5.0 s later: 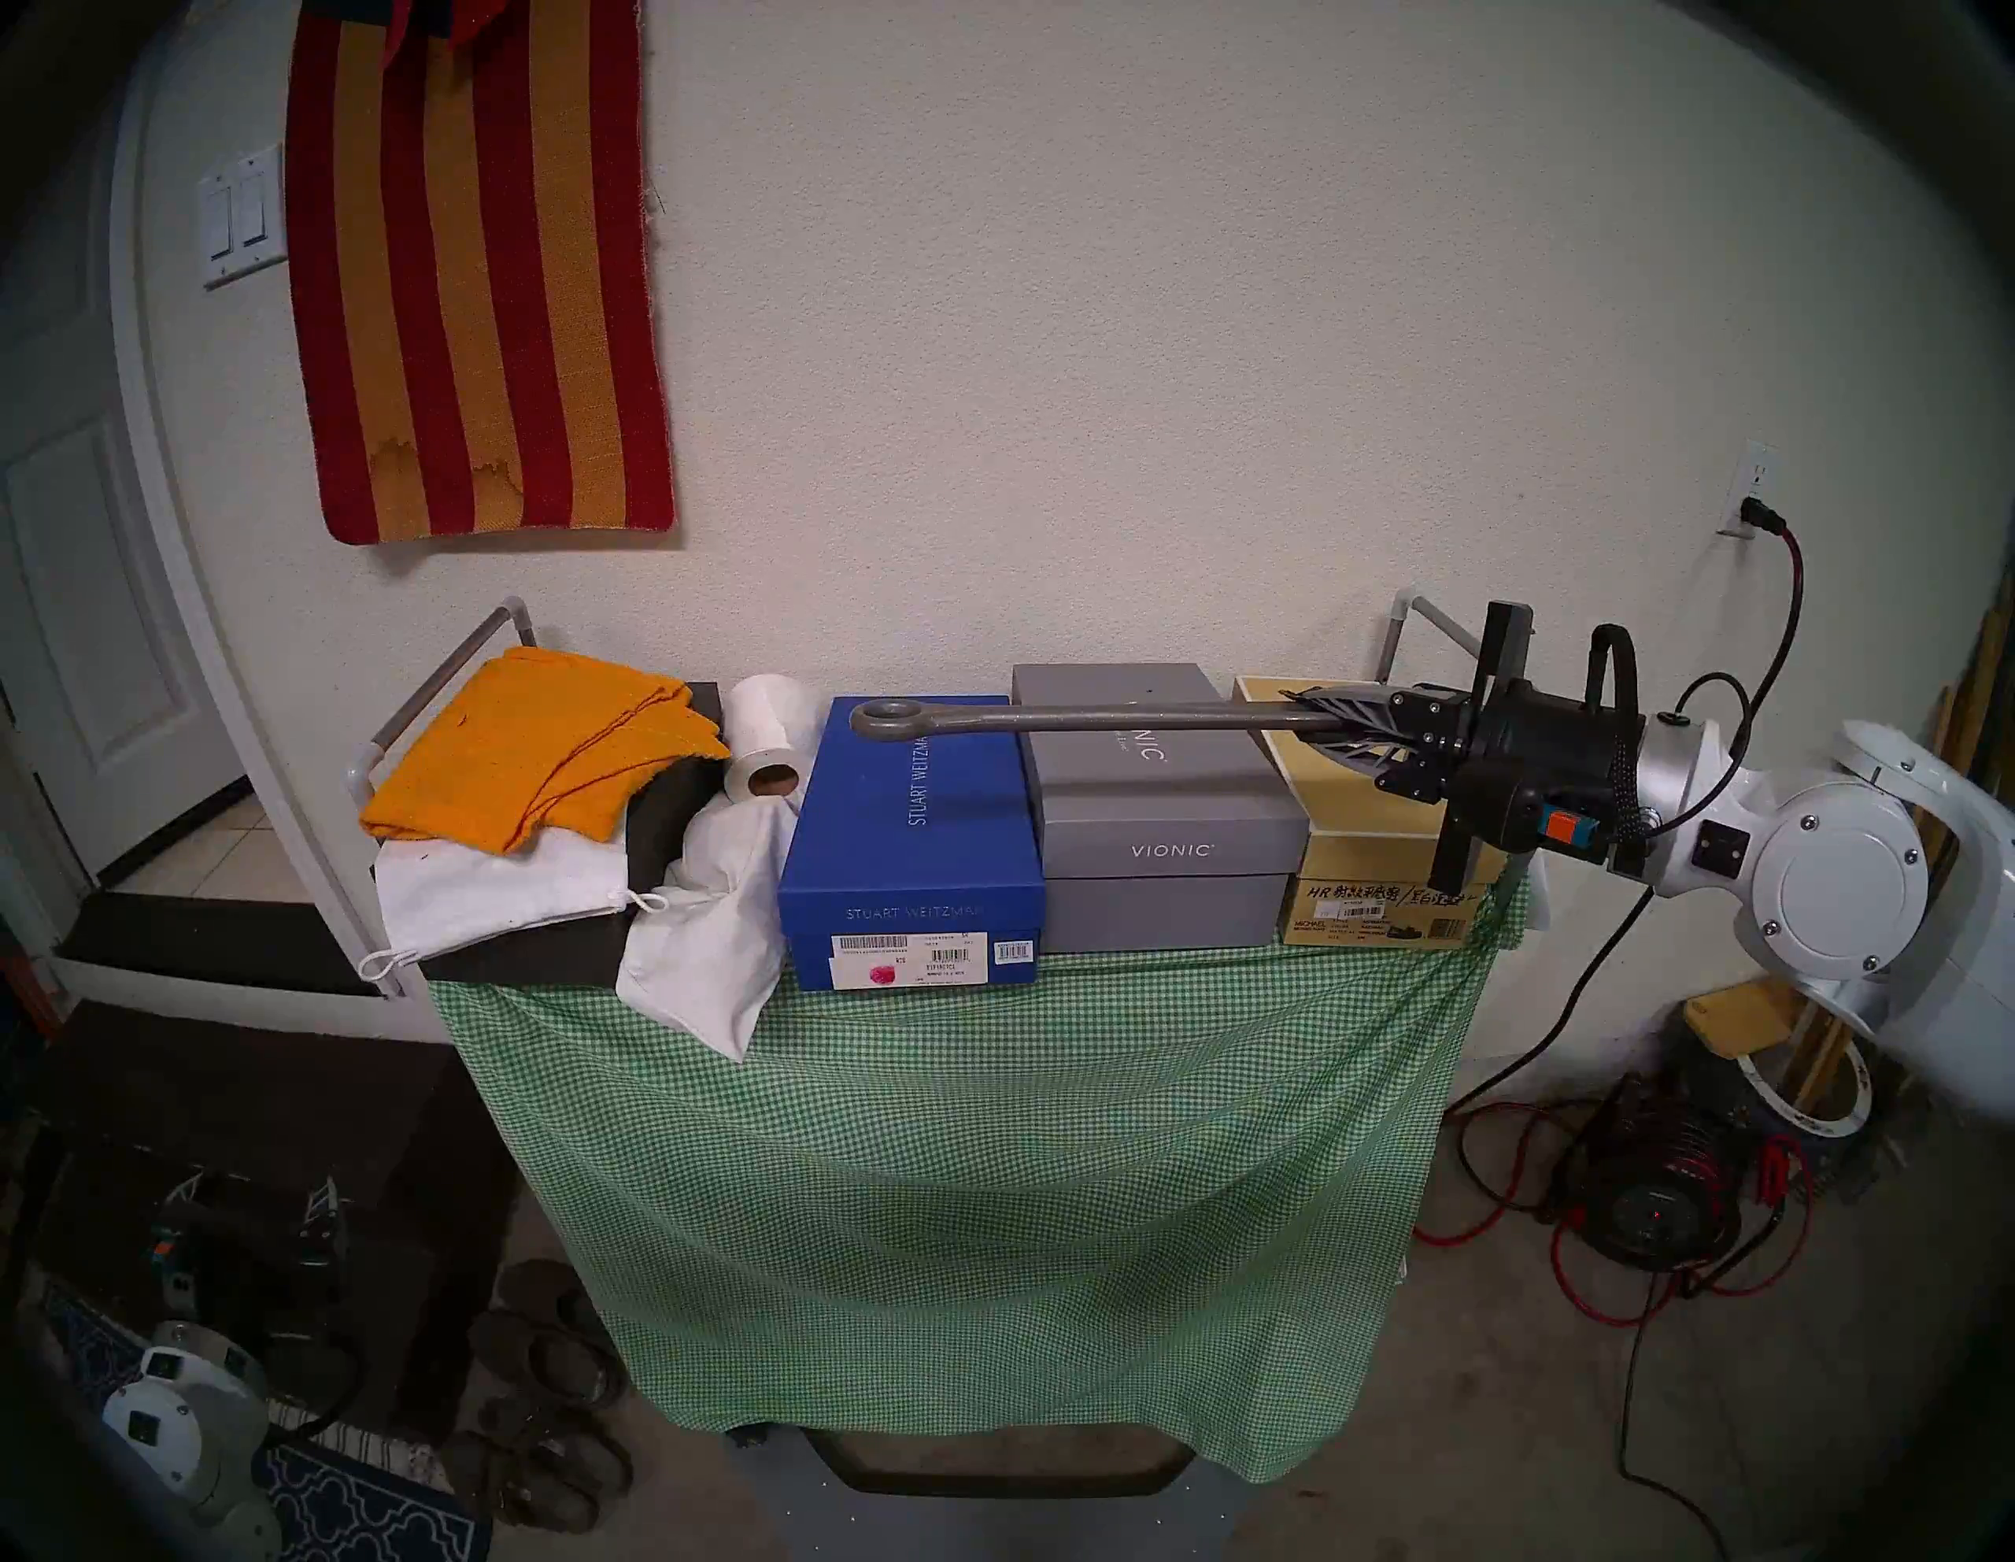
long metal wrench: (1121, 718) (1118, 718) (1114, 717) (1116, 712) (1118, 706) (1099, 675) (1077, 625) (1062, 522) (1046, 430) (1016, 420) (992, 423)
robot's right gripper: (1299, 706)/(1297, 716) (1298, 705)/(1296, 715) (1295, 705)/(1293, 715) (1295, 701)/(1293, 711) (1293, 714)/(1291, 724) (1272, 707)/(1268, 716) (1234, 711)/(1229, 720) (1213, 628)/(1207, 636) (1201, 550)/(1195, 557) (1193, 496)/(1187, 504) (1142, 492)/(1138, 501)

